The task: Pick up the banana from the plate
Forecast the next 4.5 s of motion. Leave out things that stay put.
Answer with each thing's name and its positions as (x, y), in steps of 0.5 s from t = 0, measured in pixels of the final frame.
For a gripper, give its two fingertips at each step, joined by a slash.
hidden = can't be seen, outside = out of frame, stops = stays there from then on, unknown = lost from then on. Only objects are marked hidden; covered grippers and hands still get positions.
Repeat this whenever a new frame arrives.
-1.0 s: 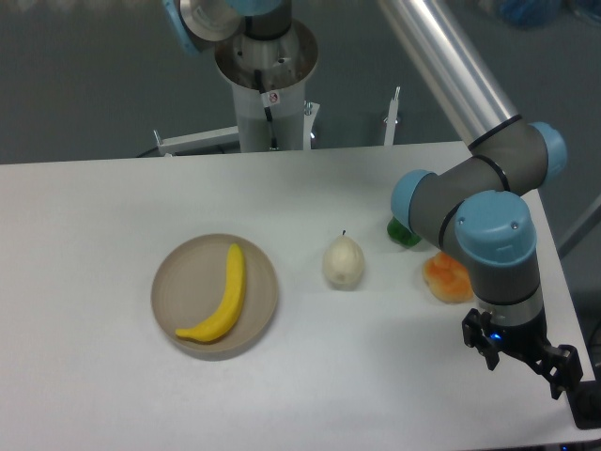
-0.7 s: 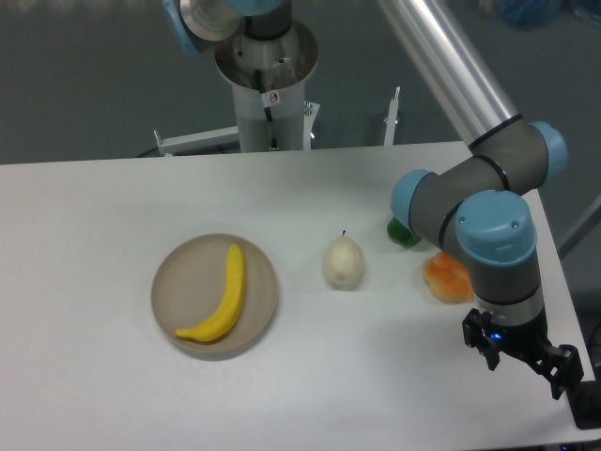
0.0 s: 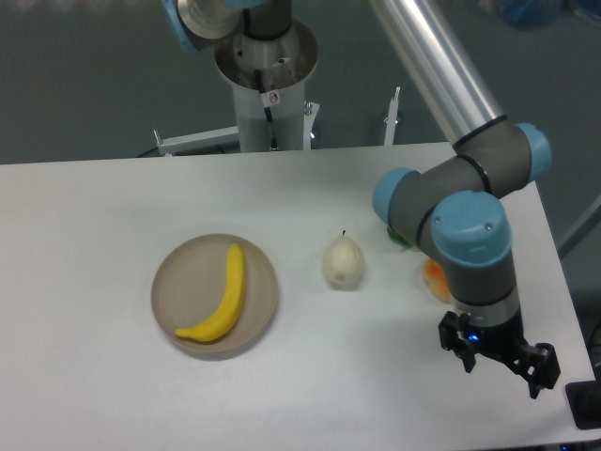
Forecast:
yellow banana: (224, 301) (224, 301) (224, 301) (224, 301) (224, 301) (223, 301) (229, 302) (257, 305) (323, 300) (407, 290)
gripper: (538, 396)/(477, 371) (433, 325)/(371, 315) (312, 295)/(259, 284) (279, 291)/(230, 277) (265, 293)/(219, 277) (260, 293)/(216, 280) (247, 292)/(230, 287) (263, 295)/(246, 291) (363, 285)/(346, 279) (447, 278)/(428, 270)

